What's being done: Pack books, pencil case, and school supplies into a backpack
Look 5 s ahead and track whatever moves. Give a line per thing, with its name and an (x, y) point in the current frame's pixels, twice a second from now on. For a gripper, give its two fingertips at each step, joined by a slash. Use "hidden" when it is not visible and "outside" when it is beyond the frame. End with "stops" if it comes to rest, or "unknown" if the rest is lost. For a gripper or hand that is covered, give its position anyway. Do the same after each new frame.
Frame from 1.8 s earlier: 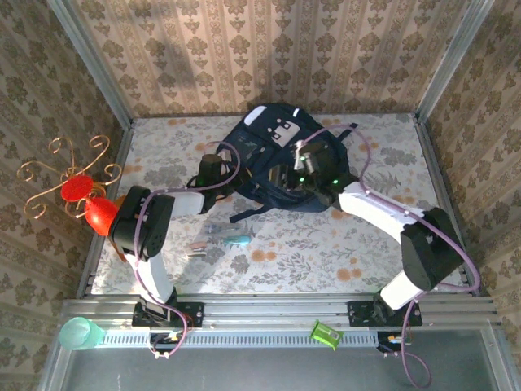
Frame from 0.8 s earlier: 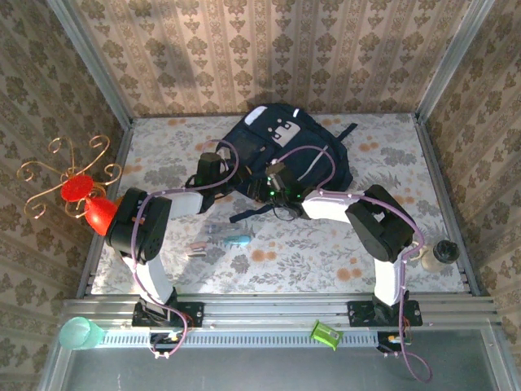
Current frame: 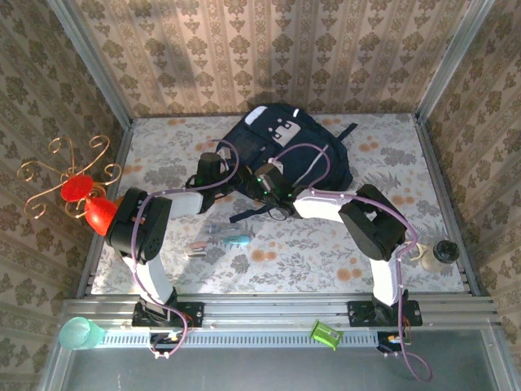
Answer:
navy blue backpack: (287, 156) (288, 157) (288, 158) (288, 158) (283, 159) (280, 159) (278, 160) (275, 161) (273, 163) (271, 165) (269, 166)
left gripper: (248, 170)/(247, 174) (249, 171)/(247, 175) (249, 172)/(247, 176) (249, 174)/(247, 178) (244, 174)/(243, 178) (255, 176)/(254, 182) (268, 179)/(269, 187) (277, 180)/(279, 192) (277, 177)/(280, 198) (277, 175)/(280, 203) (279, 179)/(281, 203)
right gripper: (248, 188)/(252, 195) (253, 191)/(256, 196) (259, 193)/(260, 198) (277, 200)/(278, 204) (286, 201)/(289, 205) (286, 197)/(288, 202) (284, 193)/(287, 197) (284, 190)/(287, 194) (287, 189)/(290, 194) (290, 189)/(292, 193) (292, 190)/(293, 194)

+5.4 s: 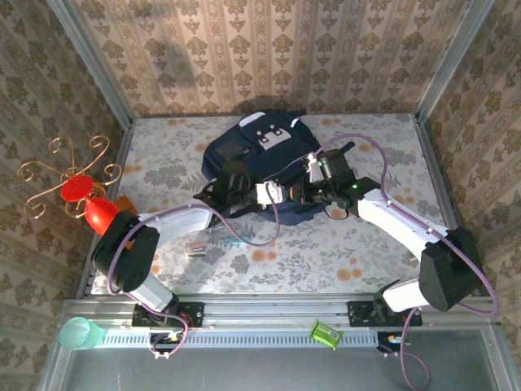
left gripper: (282, 191)/(282, 196) (270, 186)/(271, 191) (267, 180)/(271, 200) (276, 182)/(280, 203) (286, 189)/(286, 194) (279, 184)/(280, 190) (270, 178)/(271, 190) (285, 175)/(287, 201) (294, 185)/(295, 194) (286, 186)/(286, 191) (275, 177)/(275, 181)
right gripper: (291, 192)/(292, 195) (300, 189)/(301, 192) (298, 187)/(300, 192) (294, 189)/(297, 193) (294, 191)/(296, 195) (310, 187)/(311, 191) (309, 187)/(311, 191) (304, 188)/(306, 192) stops

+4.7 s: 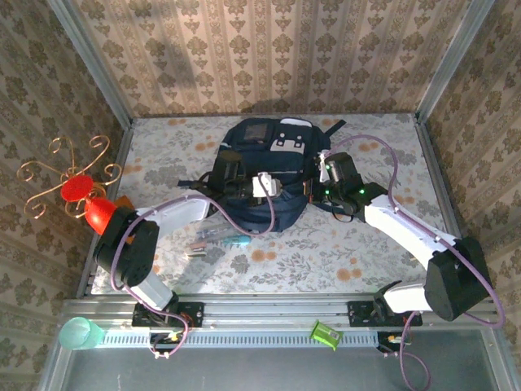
navy blue backpack: (272, 171) (273, 161) (272, 158) (272, 158) (272, 158) (272, 158) (272, 158) (272, 158) (271, 159) stops
left gripper: (281, 185)/(281, 190) (271, 171)/(272, 176) (269, 172)/(270, 177) (268, 172)/(269, 181) (276, 172)/(277, 187) (283, 172)/(285, 193) (289, 176)/(290, 193) (292, 182)/(293, 191) (289, 184)/(289, 189) (284, 184)/(284, 189) (282, 185)/(282, 190)
right gripper: (304, 188)/(306, 192) (301, 183)/(304, 188) (293, 184)/(298, 191) (291, 182)/(296, 189) (292, 185)/(297, 191) (294, 188)/(298, 193) (297, 188)/(300, 193) (298, 187)/(300, 192) (297, 185)/(300, 190) (300, 181)/(302, 185) (306, 177)/(307, 181)

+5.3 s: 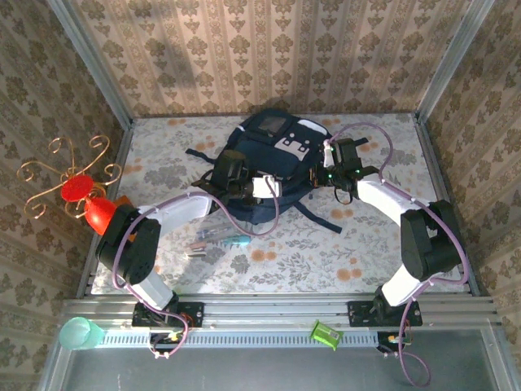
navy blue backpack: (274, 165) (277, 165) (283, 165) (288, 165) stops
left gripper: (281, 186)/(281, 191) (282, 186)/(282, 191) (284, 187)/(284, 191) (282, 183)/(284, 191) (267, 168)/(278, 191) (256, 166)/(266, 185) (255, 175)/(254, 184) (258, 176)/(256, 181) stops
right gripper: (310, 175)/(312, 179) (314, 176)/(316, 180) (318, 178)/(320, 182) (321, 180)/(323, 185) (318, 183)/(322, 190) (298, 190)/(303, 197) (289, 192)/(296, 199) (287, 195)/(294, 202) (291, 198)/(296, 204) (293, 203)/(297, 207) (289, 205)/(294, 209)

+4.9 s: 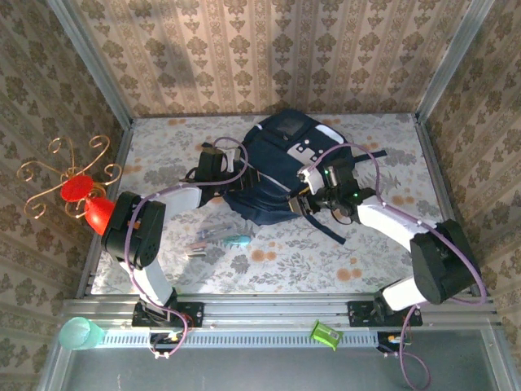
navy blue backpack: (289, 165) (289, 165) (289, 165) (289, 166) (292, 167) (299, 169) (299, 169) (299, 169) stops
left gripper: (259, 175)/(257, 180) (259, 175)/(258, 180) (260, 176)/(259, 181) (262, 177)/(260, 182) (265, 179)/(263, 184) (268, 182)/(266, 188) (262, 187)/(259, 195) (258, 191)/(255, 200) (265, 191)/(262, 200) (263, 189)/(257, 199) (267, 191)/(270, 203)
right gripper: (290, 204)/(295, 209) (286, 207)/(291, 211) (286, 208)/(290, 211) (288, 206)/(291, 210) (285, 208)/(288, 212) (286, 211)/(289, 215) (278, 210)/(283, 215) (275, 206)/(281, 212) (302, 187)/(308, 196) (296, 183)/(302, 193) (298, 177)/(304, 186)

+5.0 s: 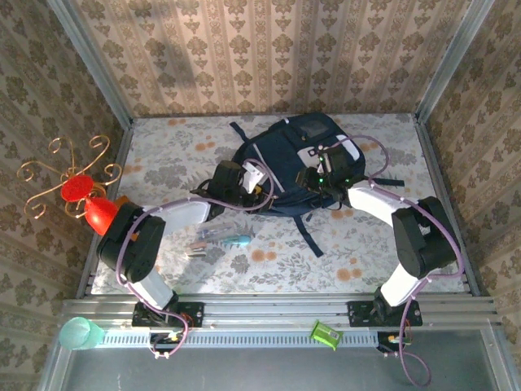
navy blue backpack: (300, 165) (300, 165) (300, 165) (300, 165) (300, 165) (299, 165) (299, 165) (298, 165) (290, 165) (287, 169) (287, 169)
left gripper: (267, 191)/(270, 203) (267, 192)/(270, 203) (267, 193)/(269, 202) (267, 193)/(269, 202) (268, 193)/(268, 200) (269, 192)/(267, 198) (266, 190)/(265, 195) (270, 191)/(268, 196) (284, 197)/(282, 203) (291, 197)/(288, 203) (291, 198)/(289, 204)
right gripper: (298, 177)/(304, 186) (298, 175)/(304, 183) (299, 173)/(304, 180) (300, 171)/(304, 178) (300, 170)/(304, 176) (300, 169)/(304, 175) (305, 171)/(308, 176) (310, 168)/(312, 173) (310, 162)/(314, 168) (307, 170)/(312, 178) (303, 180)/(309, 189)

